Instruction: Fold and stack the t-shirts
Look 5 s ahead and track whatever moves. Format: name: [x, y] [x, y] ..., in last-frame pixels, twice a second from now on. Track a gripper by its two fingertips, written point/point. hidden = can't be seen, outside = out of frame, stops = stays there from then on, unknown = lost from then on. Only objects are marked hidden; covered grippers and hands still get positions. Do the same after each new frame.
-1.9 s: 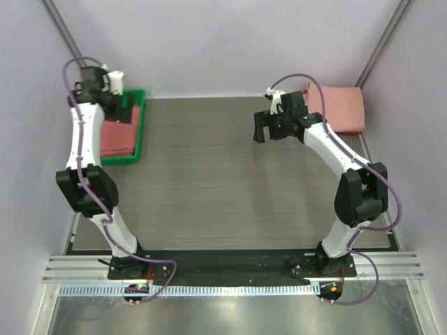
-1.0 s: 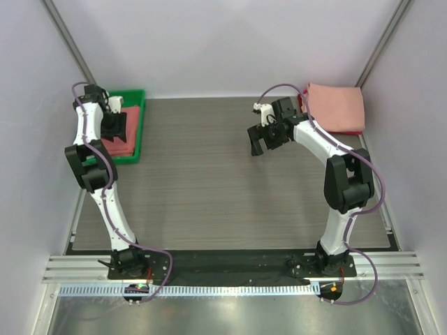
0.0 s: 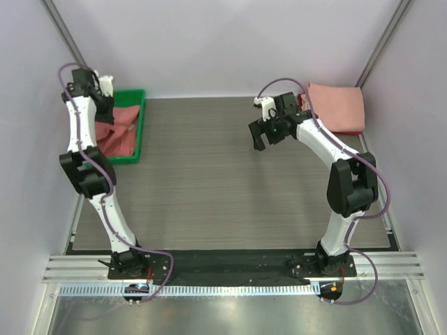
coral red t-shirt: [113, 130] [146, 76] [199, 141] [203, 139] [202, 139] [201, 139] [201, 139] [204, 135] [212, 115] [229, 96] [249, 96]
robot's left gripper: [114, 122]/[114, 122] [107, 22]/[107, 22] [192, 73]/[192, 73] [171, 106]/[179, 107] [144, 117]/[157, 119] [145, 120]/[158, 122] [145, 121]/[159, 123] [143, 112]/[156, 114] [138, 103]/[151, 103] [140, 103]/[153, 103] [175, 117]/[187, 117]
robot's right gripper: [255, 147]/[273, 137] [255, 115]/[276, 105] [269, 120]/[291, 107] [250, 158]/[259, 143] [224, 166]/[228, 157] [221, 163]/[224, 155] [223, 166]/[225, 162] [221, 122]/[222, 121] [209, 22]/[210, 20] [229, 0]/outside [284, 41]/[284, 40]

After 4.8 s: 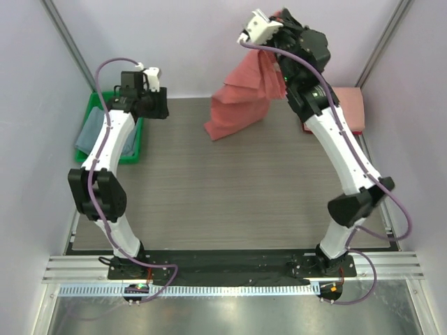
coral red t-shirt: [249, 89] [249, 110] [250, 130] [250, 148] [243, 153] [233, 167] stops
robot's left gripper: [157, 112]/[169, 113] [197, 125]/[206, 125] [217, 125]/[225, 127] [221, 125]/[221, 126] [194, 139]/[195, 139] [180, 167]/[185, 171] [174, 168]/[179, 173] [177, 169]/[180, 172] stops
robot's right gripper: [280, 10]/[281, 9] [266, 83]/[266, 82] [262, 105]/[263, 104] [262, 107]/[263, 106] [285, 107]/[286, 106] [278, 121]/[279, 120] stops

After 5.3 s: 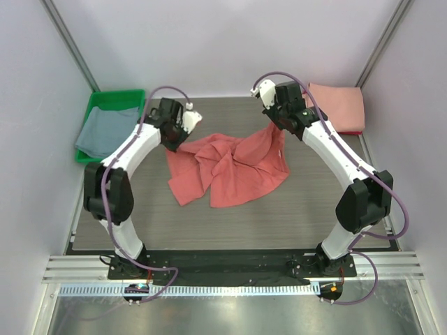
coral red t-shirt: [230, 166] [227, 135] [231, 144] [233, 153] [233, 154] [233, 154] [233, 153] [233, 149] [238, 149] [249, 153] [248, 172]
robot's left gripper: [176, 149]/[176, 149] [146, 86]/[146, 86] [156, 101]/[156, 101] [177, 119]/[177, 119] [177, 121]/[177, 121] [177, 122]/[177, 122] [177, 122]/[177, 122] [174, 121]/[174, 121] [140, 92]/[140, 92] [93, 91]/[93, 91] [74, 85]/[74, 86]
robot's right gripper: [280, 118]/[281, 117] [299, 84]/[300, 83] [291, 125]/[292, 124] [265, 124]/[274, 117] [276, 168]/[283, 165] [277, 173]/[284, 170] [276, 167]/[282, 165] [279, 157]/[279, 157] [318, 67]/[319, 66] [397, 74]/[398, 74] [437, 76]/[439, 75]

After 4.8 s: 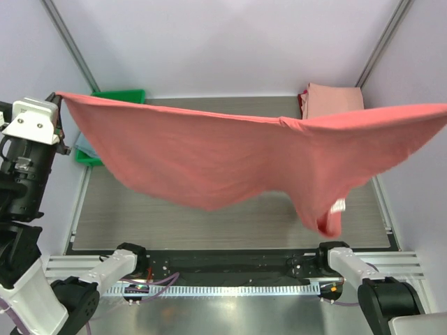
coral red t-shirt: [255, 155] [241, 191] [232, 206] [230, 184] [230, 168] [230, 168] [230, 170] [231, 177] [231, 182] stops
robot's left gripper: [62, 90]/[62, 90] [124, 99]/[124, 99] [164, 133]/[164, 133] [163, 113]/[163, 113] [165, 108]/[165, 108] [160, 111]/[160, 111] [156, 118]/[157, 118] [155, 124]/[155, 124] [154, 136]/[154, 136] [152, 147]/[152, 148] [146, 122]/[152, 127]
robot's right gripper: outside [351, 74]/[352, 73] [296, 116]/[296, 116] [284, 89]/[284, 89] [282, 83]/[282, 83] [289, 86]/[289, 85] [283, 99]/[283, 98] [296, 118]/[296, 117] [299, 126]/[300, 125] [296, 145]/[296, 144] [292, 144]/[300, 138]

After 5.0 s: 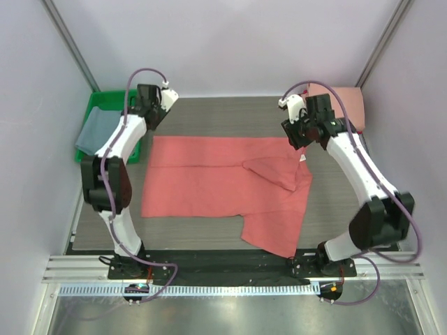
coral red t-shirt: [231, 184] [231, 184] [231, 184] [231, 184] [231, 184] [231, 184] [231, 184] [231, 183] [231, 182] [234, 141] [235, 145]
robot's left gripper: [147, 119]/[153, 124] [151, 133]/[159, 136] [153, 133]/[161, 136] [152, 136]/[160, 139] [150, 134]/[158, 137] [148, 133]/[157, 136] [151, 135]/[158, 138] [157, 137]/[158, 137] [157, 135]/[157, 135] [136, 91]/[136, 91] [112, 111]/[112, 111]
robot's right gripper: [291, 143]/[299, 138] [304, 139]/[312, 135] [304, 141]/[312, 137] [305, 141]/[313, 139] [302, 140]/[309, 139] [303, 139]/[304, 139] [302, 139]/[304, 139] [302, 139]/[303, 139] [304, 135]/[305, 135] [327, 93]/[329, 92] [353, 118]/[355, 117]

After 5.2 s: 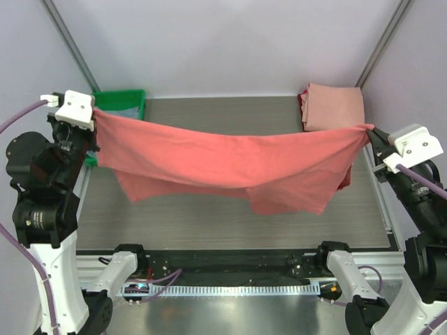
coral red t-shirt: [235, 166] [236, 199] [234, 195] [233, 174] stops
robot's left gripper: [95, 108]/[95, 108] [143, 144]/[143, 144] [157, 146]/[157, 146] [155, 133]/[155, 133] [142, 111]/[153, 113] [148, 169]/[153, 171] [149, 175]/[155, 178] [149, 168]/[155, 171] [143, 176]/[149, 180] [146, 196]/[151, 200] [146, 207]/[151, 211]
robot's right gripper: [369, 125]/[372, 123] [320, 136]/[321, 135] [303, 140]/[305, 139] [300, 123]/[301, 123] [299, 112]/[309, 107] [300, 191]/[306, 185] [305, 236]/[302, 225] [300, 241]/[295, 232] [297, 234]/[297, 234] [300, 233]/[299, 232] [299, 231]/[299, 230]

